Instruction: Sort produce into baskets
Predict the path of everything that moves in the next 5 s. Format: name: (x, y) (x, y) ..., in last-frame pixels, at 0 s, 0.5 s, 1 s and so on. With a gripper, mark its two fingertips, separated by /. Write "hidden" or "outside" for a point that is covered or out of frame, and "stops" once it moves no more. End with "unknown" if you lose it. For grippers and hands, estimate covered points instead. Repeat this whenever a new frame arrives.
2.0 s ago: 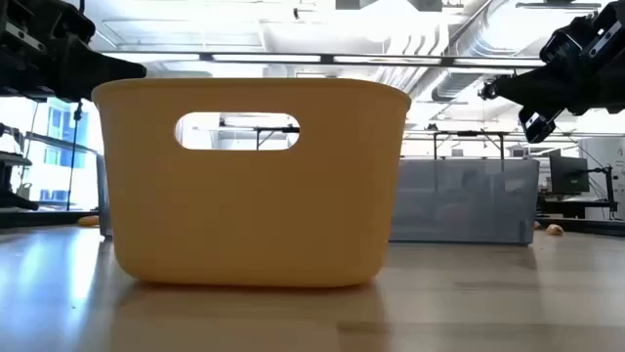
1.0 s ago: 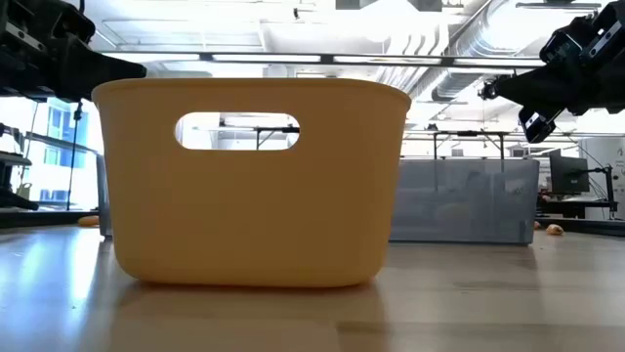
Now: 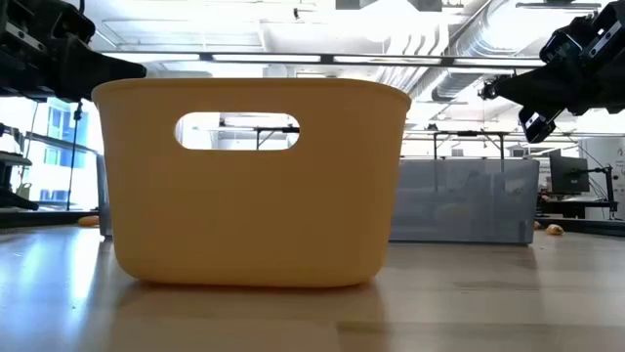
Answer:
yellow lemon: (454, 217) (454, 217) (454, 217) (454, 217) (454, 217) (454, 217) (454, 217) (451, 163) (448, 109) (452, 125) (470, 129)
robot's right gripper: (494, 92)/(494, 92) (494, 92)/(494, 92) (488, 55)/(488, 55) (468, 64)/(469, 67) (428, 157)/(456, 163) (433, 201)/(457, 198) (442, 221)/(459, 216) (416, 162)/(422, 167) (444, 87)/(439, 106) (455, 133)/(450, 142) (465, 130)/(467, 141)

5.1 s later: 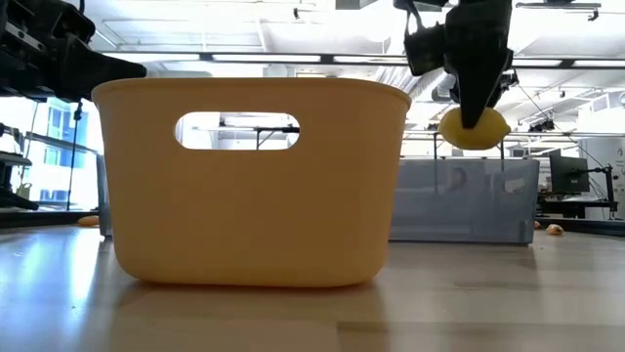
yellow lemon: (474, 128) (473, 129) (446, 161) (402, 215) (395, 216) stops
round orange fruit: hidden hidden hidden hidden hidden hidden hidden hidden (504, 102) (464, 143) (447, 176)
robot's right gripper: (468, 128)/(470, 140) (467, 129)/(468, 140) (463, 126)/(463, 142) (512, 112)/(514, 137) outside outside outside outside (436, 97)/(450, 113) (402, 115)/(417, 130) (412, 145)/(434, 165)

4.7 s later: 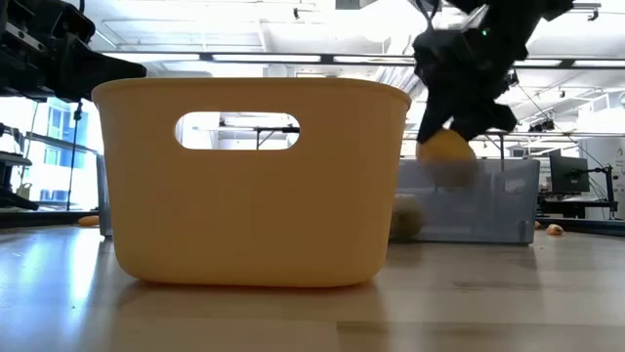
orange plastic basket: (251, 182) (251, 182) (251, 182) (251, 182) (251, 182) (250, 182) (245, 180) (239, 178) (232, 175) stops
translucent grey bin: (449, 201) (449, 201) (449, 201) (449, 201) (449, 201) (447, 201) (433, 201) (420, 200) (398, 201) stops
yellow lemon: (395, 216) (393, 216) (392, 215) (392, 215) (392, 215) (391, 215) (384, 215) (377, 215) hidden hidden hidden
round orange fruit: (447, 159) (446, 187) (446, 209) (448, 210) (450, 210) (450, 210) (438, 210) (427, 210) (404, 211) stops
robot's left gripper: (147, 61)/(147, 61) (147, 61)/(147, 61) (147, 61)/(147, 61) (151, 38)/(151, 38) outside (173, 64)/(186, 48) (169, 147)/(193, 146) (173, 164)/(196, 165) (167, 159)/(190, 161) (165, 175)/(189, 176) (162, 189)/(186, 192)
robot's right gripper: (422, 144)/(438, 157) (403, 133)/(430, 159) (389, 52)/(410, 91) (455, 45)/(478, 89) (495, 89)/(525, 117) (518, 150)/(537, 159) (535, 199)/(536, 207) (469, 166)/(476, 181) (460, 133)/(470, 142) (474, 117)/(488, 123) (465, 113)/(480, 122)

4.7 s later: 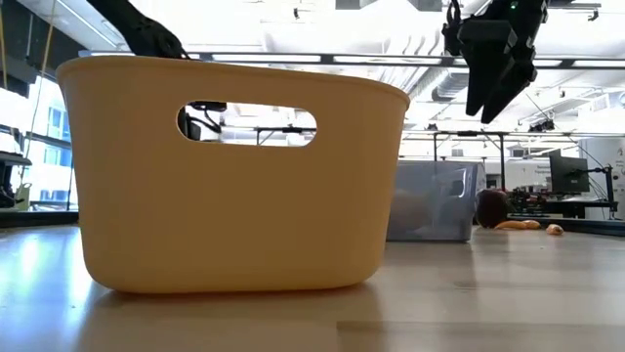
robot's left gripper: (165, 178)/(188, 180) (163, 189)/(187, 192) (165, 184)/(189, 186) (163, 191)/(188, 194) (173, 204)/(198, 205) (201, 180)/(213, 179) (290, 96)/(301, 83) (349, 116)/(366, 95) (335, 117)/(357, 93) (199, 71)/(171, 25) outside
robot's right gripper: (470, 115)/(485, 123) (464, 113)/(480, 122) (456, 109)/(472, 120) (455, 109)/(471, 119) (455, 109)/(471, 119) (482, 110)/(496, 116) (504, 79)/(523, 91) (502, 80)/(518, 91) (505, 80)/(520, 92) (479, 52)/(491, 77) (464, 40)/(480, 70)

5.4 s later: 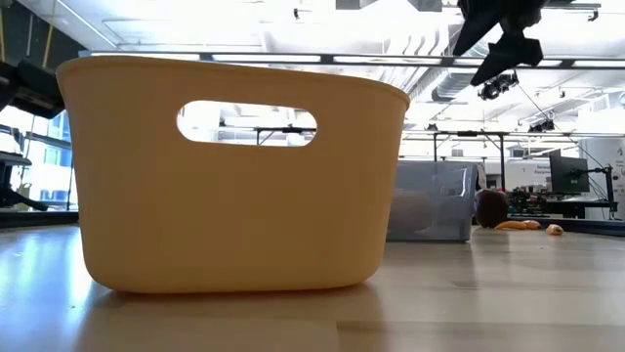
large yellow lemon: hidden hidden hidden hidden hidden hidden hidden hidden (10, 80) (318, 66) hidden
robot's left gripper: outside outside outside outside outside outside outside outside (25, 85)/outside (329, 64)/(334, 55) (367, 135)/(381, 127)
robot's right gripper: (456, 59)/(473, 85) (454, 71)/(469, 95) (454, 71)/(468, 95) (454, 71)/(468, 95) (454, 71)/(468, 95) (454, 71)/(468, 95) (454, 72)/(468, 95) (454, 72)/(468, 95) (483, 49)/(493, 77) (484, 46)/(496, 72) (483, 47)/(496, 73)

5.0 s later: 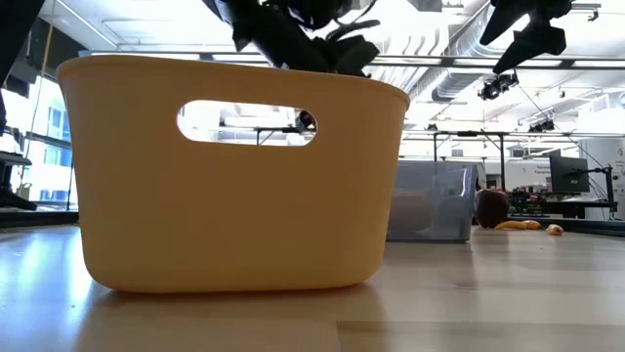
large yellow lemon: hidden (412, 212) (423, 217) (423, 217) (423, 217) (423, 217) (423, 217) (423, 217) (423, 217) (430, 217) (436, 217)
robot's left gripper: (367, 135)/(381, 127) (387, 118)/(407, 97) (357, 31)/outside outside outside (311, 5)/outside outside outside outside outside outside
robot's right gripper: (483, 47)/(496, 73) (482, 47)/(495, 73) (522, 18)/(534, 67) outside outside outside outside (374, 92)/(383, 105) (366, 119)/(376, 134) (367, 117)/(379, 136) (403, 100)/(419, 129)

